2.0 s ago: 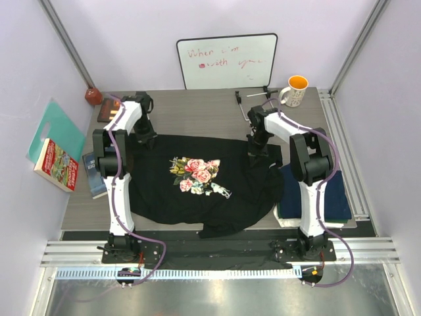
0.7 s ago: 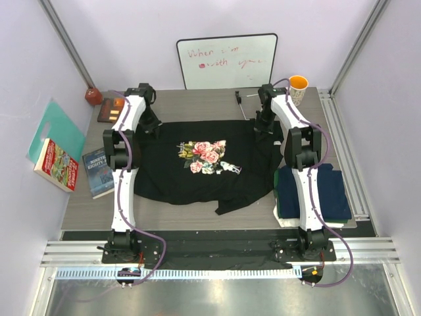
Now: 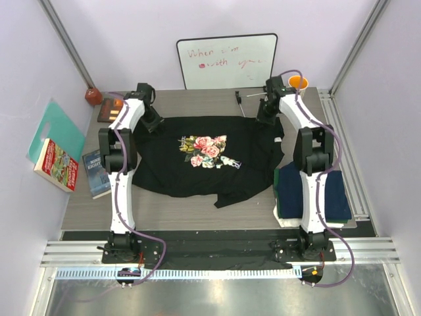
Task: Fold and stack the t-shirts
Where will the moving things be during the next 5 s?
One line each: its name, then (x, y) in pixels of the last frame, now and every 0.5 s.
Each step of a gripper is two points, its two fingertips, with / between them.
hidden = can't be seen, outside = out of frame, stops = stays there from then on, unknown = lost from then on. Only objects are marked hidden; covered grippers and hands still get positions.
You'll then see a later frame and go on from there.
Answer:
robot's left gripper: (159, 133)/(163, 130) (150, 141)/(154, 138) (148, 173)/(151, 172) (143, 176)/(143, 176) (134, 183)/(134, 183) (135, 193)/(135, 193) (133, 187)/(135, 186) (134, 172)/(136, 171) (136, 174)/(138, 173) (139, 174)/(140, 173) (147, 182)/(147, 182)
robot's right gripper: (255, 127)/(258, 128) (256, 138)/(259, 139) (240, 146)/(243, 146) (240, 147)/(240, 147) (240, 147)/(240, 147) (240, 146)/(240, 146) (239, 143)/(239, 143) (243, 135)/(244, 136) (194, 114)/(195, 115) (202, 128)/(203, 129) (205, 128)/(205, 128)

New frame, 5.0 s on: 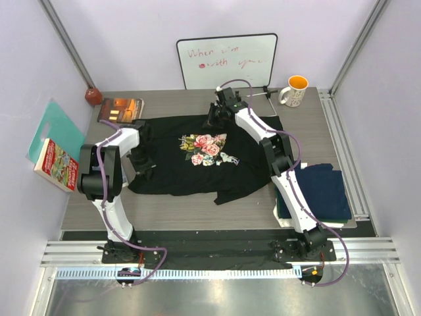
robot's left gripper: (147, 180)/(147, 180) (139, 189)/(139, 189) (132, 193)/(132, 192) (132, 156)/(133, 155) (156, 150)/(158, 149) (150, 157)/(151, 156) (123, 164)/(124, 164) (129, 143)/(131, 142) (162, 152)/(163, 151) (165, 156)/(166, 155) (165, 156)/(166, 155)
robot's right gripper: (204, 128)/(204, 128) (211, 126)/(211, 126) (210, 125)/(211, 126) (209, 127)/(212, 129) (229, 139)/(232, 140) (239, 163)/(242, 164) (240, 163)/(242, 164) (242, 167)/(245, 168) (249, 179)/(252, 180) (250, 191)/(254, 191) (245, 182)/(251, 183)

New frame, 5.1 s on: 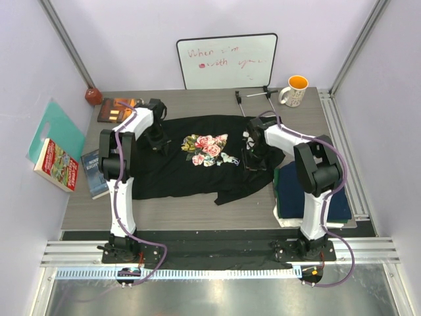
robot's right gripper: (244, 181)/(249, 181) (225, 180)/(233, 179) (216, 196)/(227, 193) (216, 204)/(227, 200) (217, 204)/(227, 200) (225, 202)/(225, 202) (225, 179)/(225, 179) (240, 151)/(240, 151) (238, 145)/(240, 145) (232, 133)/(242, 131) (214, 152)/(225, 149)

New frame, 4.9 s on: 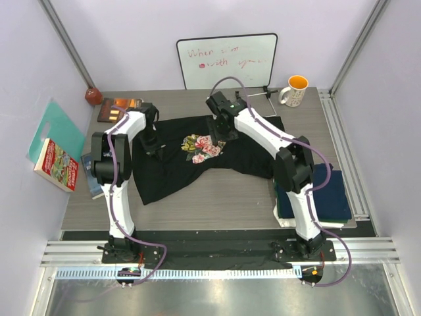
robot's left gripper: (161, 160)/(161, 160) (160, 163)/(161, 163) (160, 163)/(161, 163) (160, 163)/(161, 163) (161, 162)/(161, 161) (160, 160)/(161, 160) (161, 160)/(162, 159) (149, 169)/(153, 168) (139, 199)/(147, 194) (141, 199)/(148, 194) (144, 204)/(150, 199)
robot's right gripper: (216, 145)/(227, 143) (214, 158)/(224, 155) (220, 163)/(224, 162) (225, 163)/(225, 163) (238, 146)/(238, 146) (255, 130)/(255, 130) (268, 115)/(268, 115) (269, 129)/(269, 129) (268, 132)/(268, 132) (271, 131)/(271, 131) (273, 134)/(273, 134)

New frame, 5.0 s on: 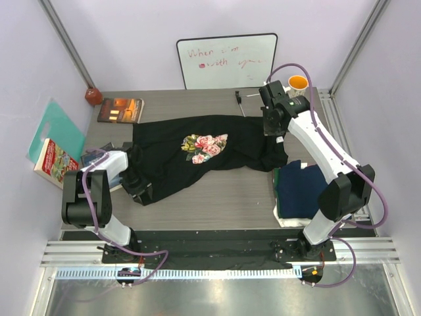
robot's left gripper: (144, 204)/(150, 199) (147, 203)/(147, 202) (132, 167)/(132, 167) (124, 165)/(124, 165) (124, 174)/(124, 174) (122, 178)/(123, 177) (125, 153)/(125, 153) (129, 152)/(130, 151) (128, 149)/(133, 147) (121, 138)/(127, 135) (152, 147)/(154, 146)
robot's right gripper: (273, 134)/(273, 134) (275, 134)/(275, 134) (285, 140)/(285, 140) (295, 147)/(295, 147) (294, 165)/(294, 165) (289, 153)/(289, 153) (275, 119)/(275, 119) (270, 112)/(270, 112) (269, 107)/(269, 107) stops

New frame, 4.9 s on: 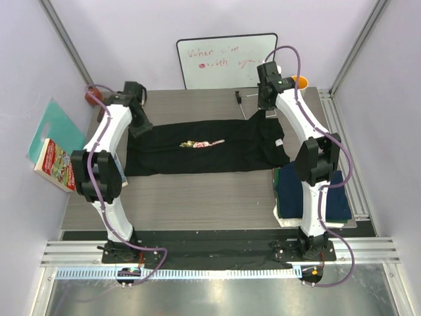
robot's left gripper: (145, 137)/(148, 136) (152, 155)/(153, 155) (149, 158)/(150, 157) (145, 159)/(146, 159) (146, 160)/(147, 160) (148, 157)/(149, 157) (147, 162)/(148, 161) (146, 164)/(147, 164) (142, 167)/(143, 167) (142, 173)/(144, 173) (142, 178)/(144, 178)
robot's right gripper: (266, 109)/(266, 109) (265, 115)/(265, 115) (266, 125)/(266, 125) (265, 117)/(271, 117) (265, 123)/(270, 123) (257, 155)/(259, 155) (272, 160)/(274, 160) (276, 154)/(278, 154) (282, 152)/(283, 152) (292, 150)/(294, 150) (276, 120)/(279, 120)

